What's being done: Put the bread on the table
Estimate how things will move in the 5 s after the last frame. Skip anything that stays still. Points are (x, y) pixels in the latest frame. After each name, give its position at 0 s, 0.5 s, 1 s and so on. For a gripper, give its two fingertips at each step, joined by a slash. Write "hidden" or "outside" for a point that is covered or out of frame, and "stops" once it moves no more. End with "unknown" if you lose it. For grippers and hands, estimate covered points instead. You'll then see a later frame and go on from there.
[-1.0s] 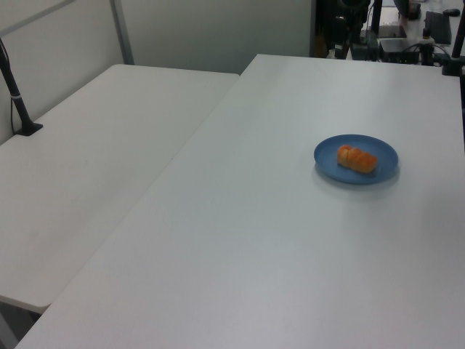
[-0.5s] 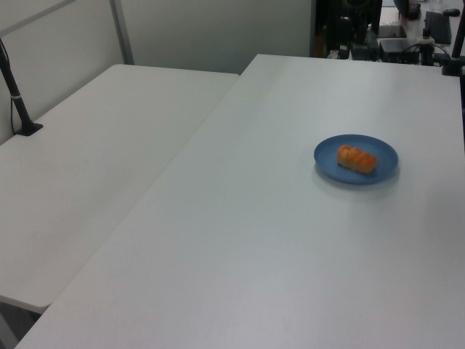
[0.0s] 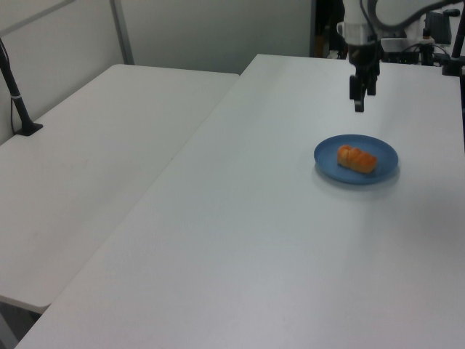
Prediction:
bread roll: (357, 159) (357, 159) (356, 160) (354, 158) (348, 124) (342, 96) (338, 102) (336, 170) (335, 231) (335, 248) (336, 248)
gripper: (370, 97)/(359, 112) (367, 133)/(355, 149) (359, 155)/(348, 168) (354, 162)/(352, 165) (348, 129)/(346, 131) (343, 92)/(341, 94) (335, 102)/(333, 104) (338, 163)/(337, 167) (335, 252)/(332, 266) (331, 240)/(322, 270) (317, 211)/(306, 237)

